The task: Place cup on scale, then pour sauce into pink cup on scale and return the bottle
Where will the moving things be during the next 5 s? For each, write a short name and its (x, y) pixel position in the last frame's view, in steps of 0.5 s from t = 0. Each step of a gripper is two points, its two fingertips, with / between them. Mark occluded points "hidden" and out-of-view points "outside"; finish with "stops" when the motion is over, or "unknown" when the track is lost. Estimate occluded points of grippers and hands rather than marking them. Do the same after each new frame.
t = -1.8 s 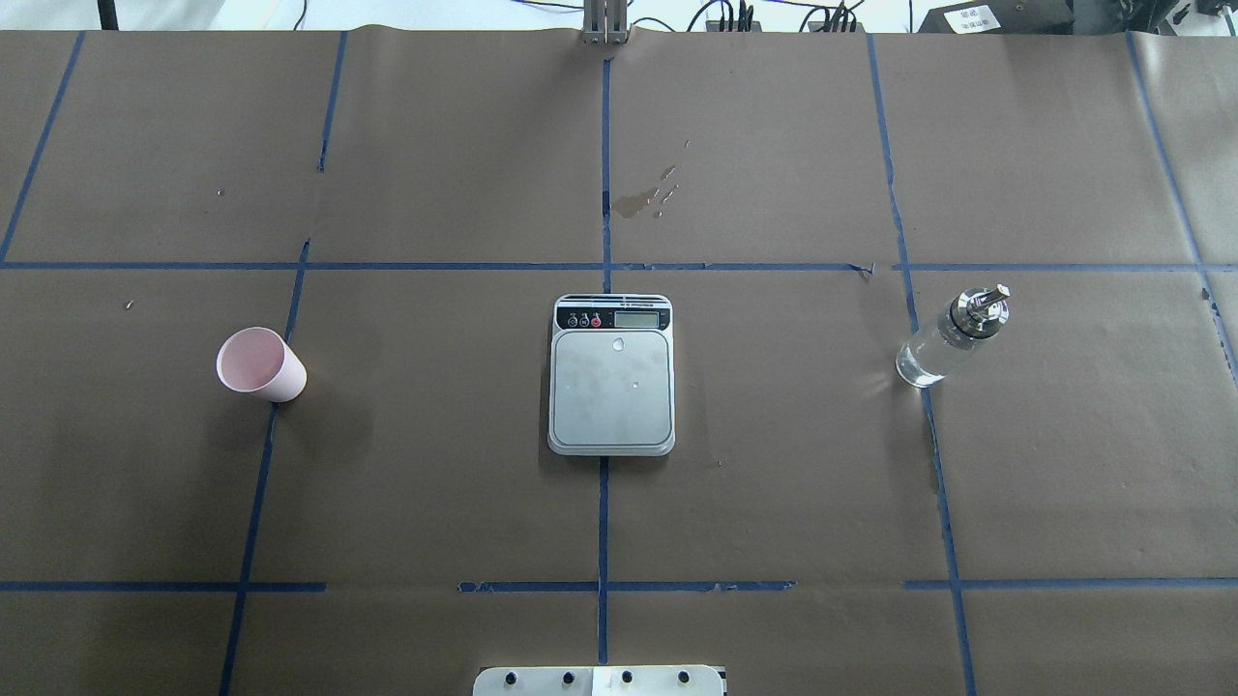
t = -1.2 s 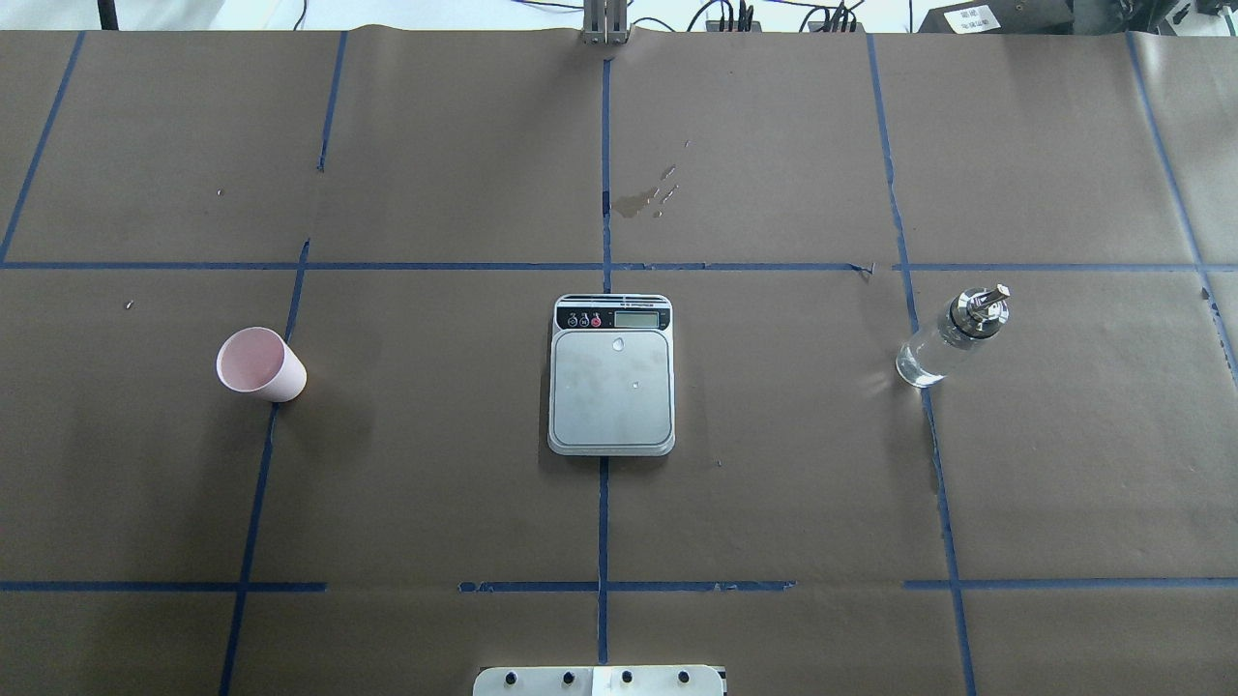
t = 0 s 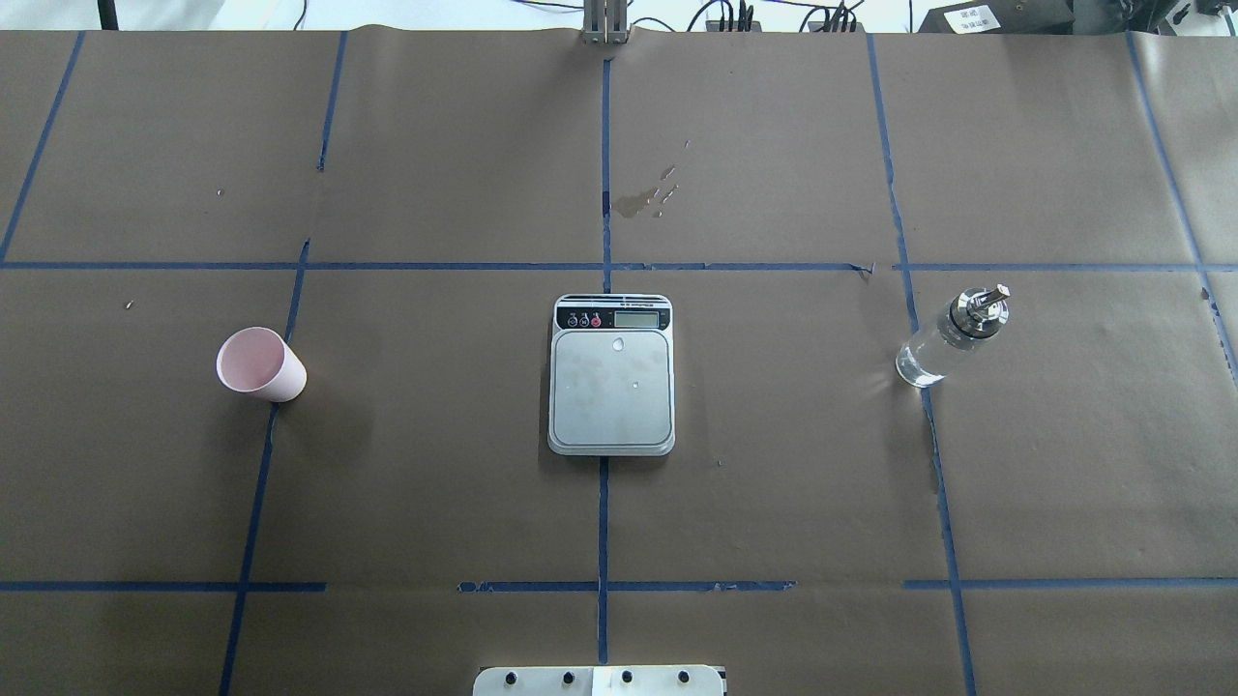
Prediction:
pink cup: (261, 363) (261, 363) (261, 363) (261, 363) (261, 363) (261, 363) (261, 363) (264, 360) (351, 312) (520, 319) (588, 349)
robot's left gripper: outside outside/(17, 155) (92, 227)/(154, 243) (154, 285)/(198, 288) (178, 320)/(214, 322) (195, 338)/(232, 341) (211, 354)/(245, 358) (233, 350)/(234, 350) (308, 305)/(309, 305) (493, 306)/(494, 306) (579, 346)/(581, 346)

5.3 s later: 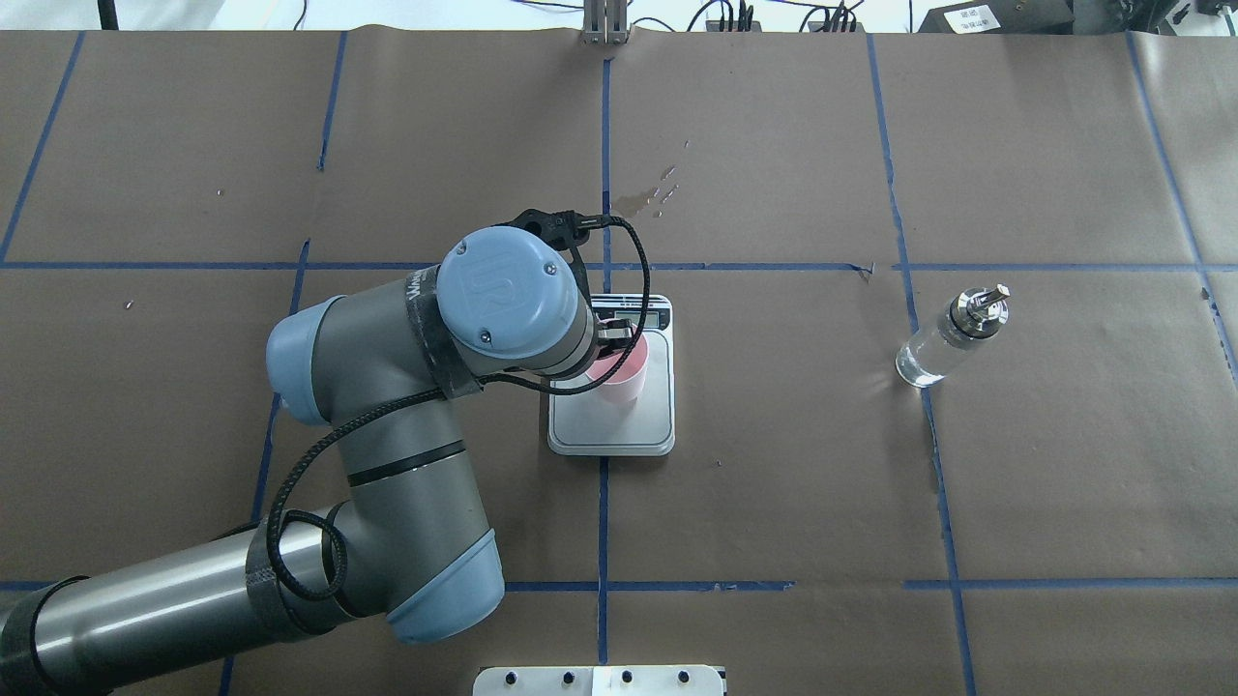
robot's left gripper: (580, 353)/(581, 353) (571, 355)/(572, 355) (561, 358)/(563, 358) (542, 355)/(590, 348) (401, 273)/(485, 283) (67, 107)/(151, 147) outside outside outside stops
robot's right gripper: outside outside outside outside outside (1230, 202)/outside (1070, 274)/(1160, 278) (984, 378)/(1069, 373) (953, 387)/(1027, 378) (914, 374)/(985, 360) (924, 357)/(996, 341)

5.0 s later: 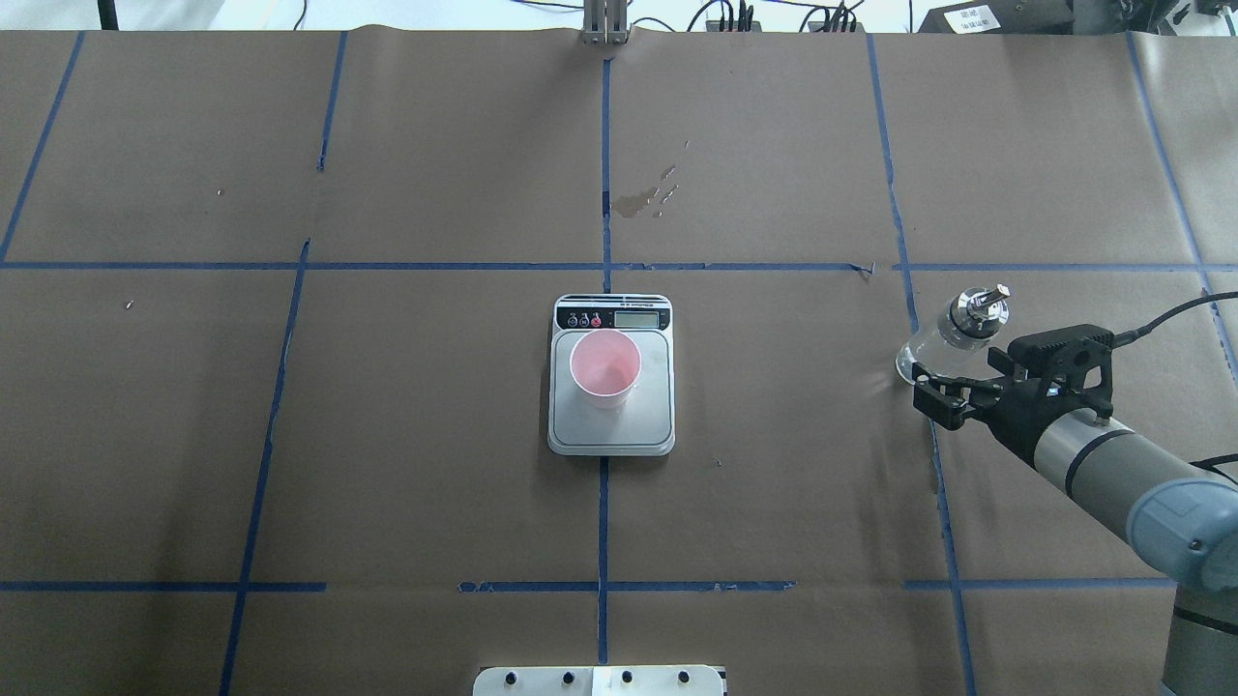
clear glass bottle with metal spout: (952, 338) (950, 337) (949, 335) (955, 324) (954, 295) (940, 267) (904, 262) (831, 274) (777, 290) (762, 291) (758, 285)
robot's right gripper: (923, 357)/(996, 342) (905, 337)/(977, 323) (907, 328)/(978, 313) (925, 309)/(976, 299) (917, 280)/(971, 265) (896, 260)/(951, 238) (878, 252)/(933, 225) (792, 268)/(840, 235) (745, 294)/(778, 258) (742, 293)/(762, 256) (739, 292)/(750, 254)

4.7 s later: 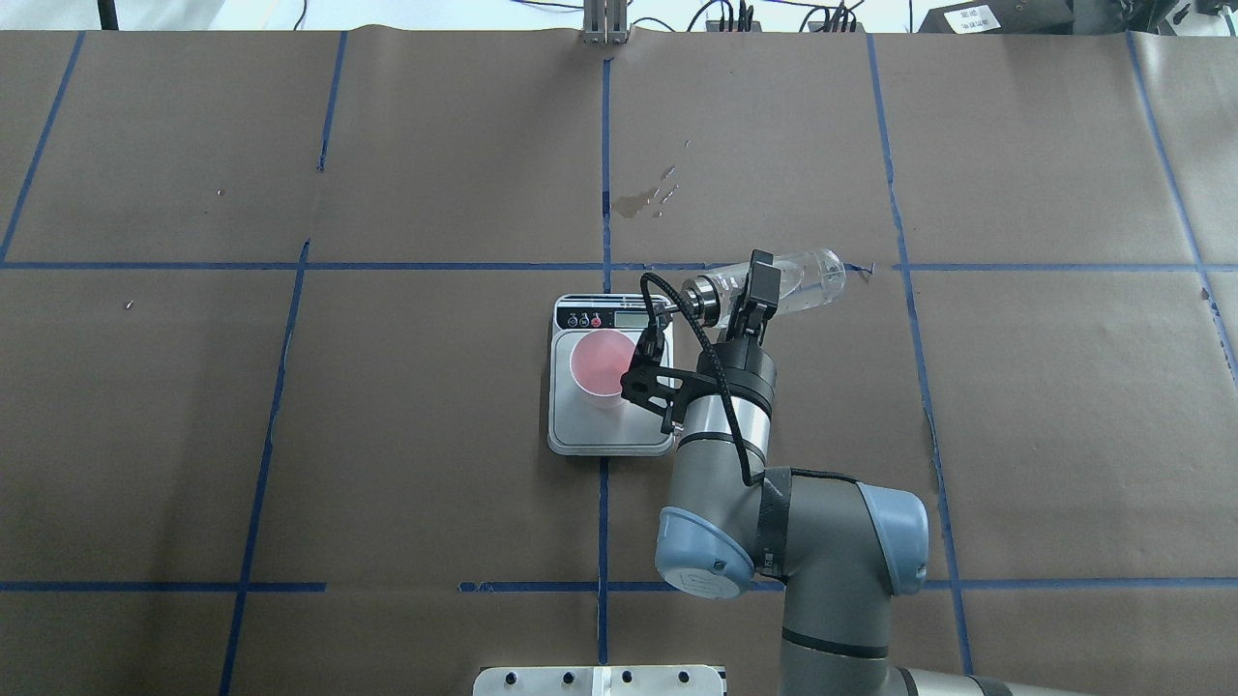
clear glass bottle with metal spout: (762, 288) (755, 283) (755, 278) (756, 273) (756, 269) (757, 268) (757, 266) (750, 265) (719, 291) (725, 300) (768, 311)
robot's right gripper: (742, 292)/(757, 254) (738, 290)/(745, 252) (739, 280)/(736, 244) (740, 277)/(734, 241) (741, 276)/(734, 241) (742, 276)/(735, 240) (742, 274)/(736, 238) (720, 274)/(732, 236) (686, 295)/(725, 262) (688, 292)/(741, 264) (723, 305)/(781, 284)

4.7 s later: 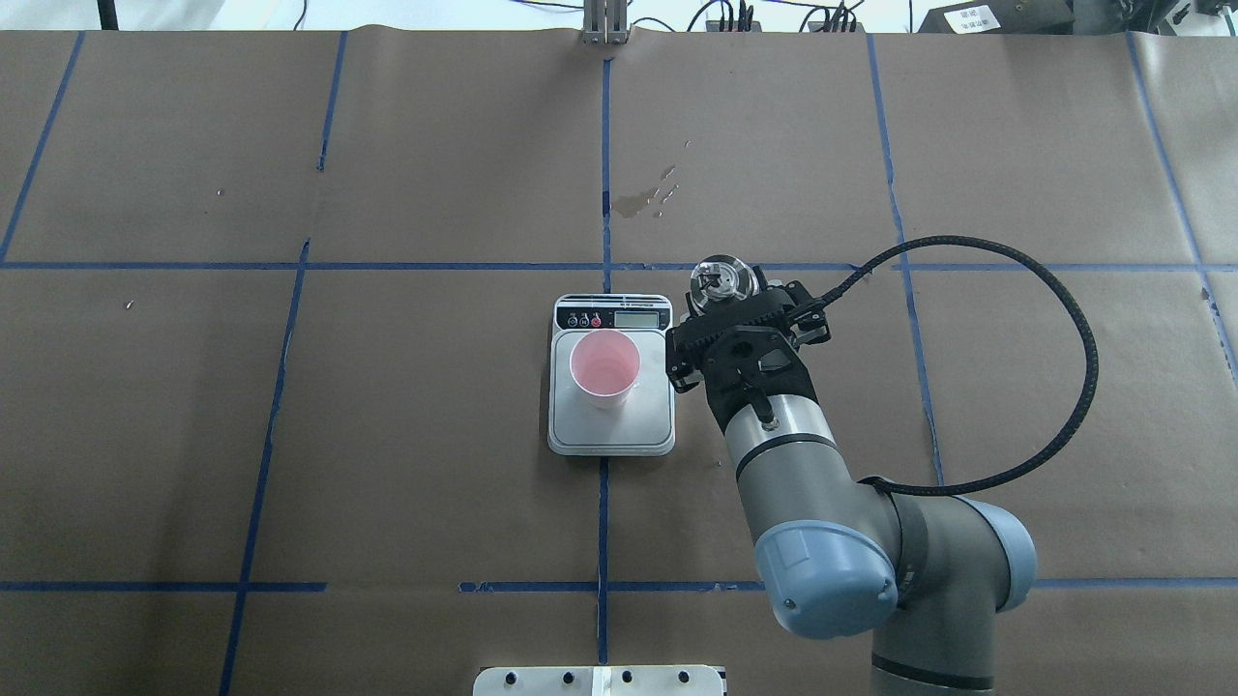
clear glass bottle with metal spout: (733, 302) (795, 318) (857, 334) (902, 346) (922, 353) (928, 358) (927, 361) (925, 362) stops
robot's right gripper: (693, 296)/(749, 272) (755, 307)/(812, 290) (830, 319)/(887, 305) (863, 329)/(918, 317) (889, 335)/(944, 324) (896, 340)/(950, 330) (895, 342)/(949, 333) (893, 346)/(946, 336) stops

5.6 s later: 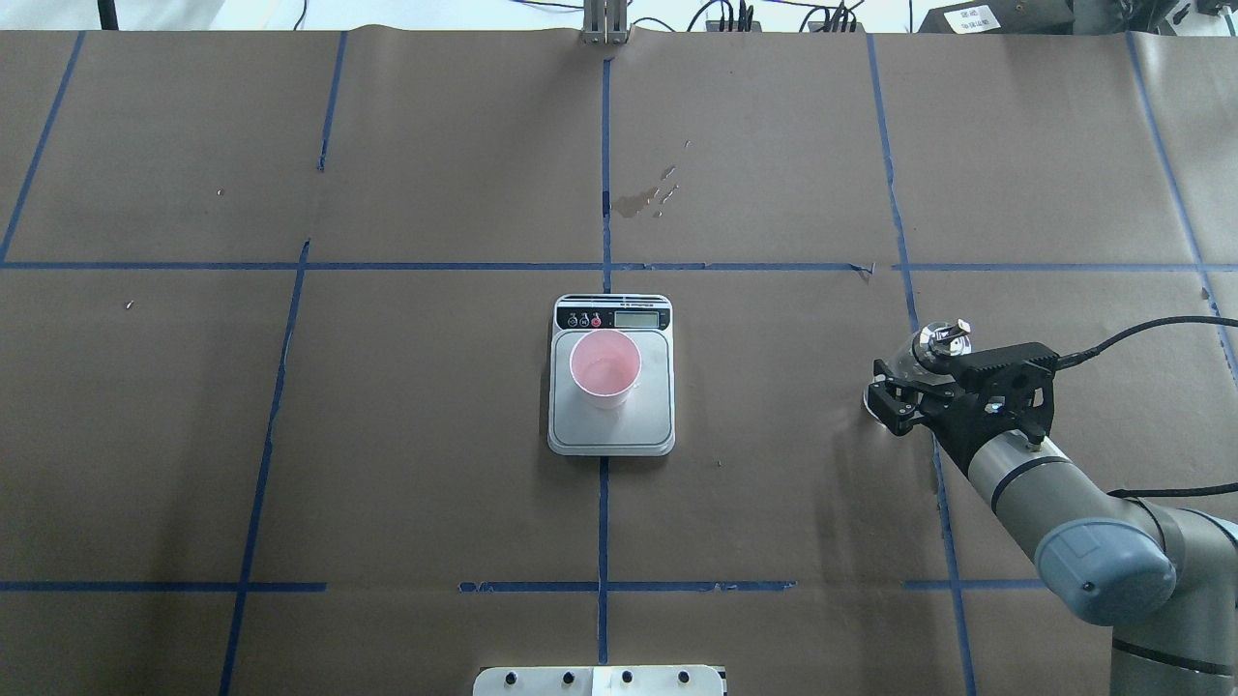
robot's right gripper: (882, 359)/(955, 345) (878, 359)/(954, 345) (877, 367)/(952, 352) (883, 399)/(957, 381) (917, 423)/(992, 402) (975, 438)/(1048, 408) (1086, 360)/(1162, 337) outside outside outside outside

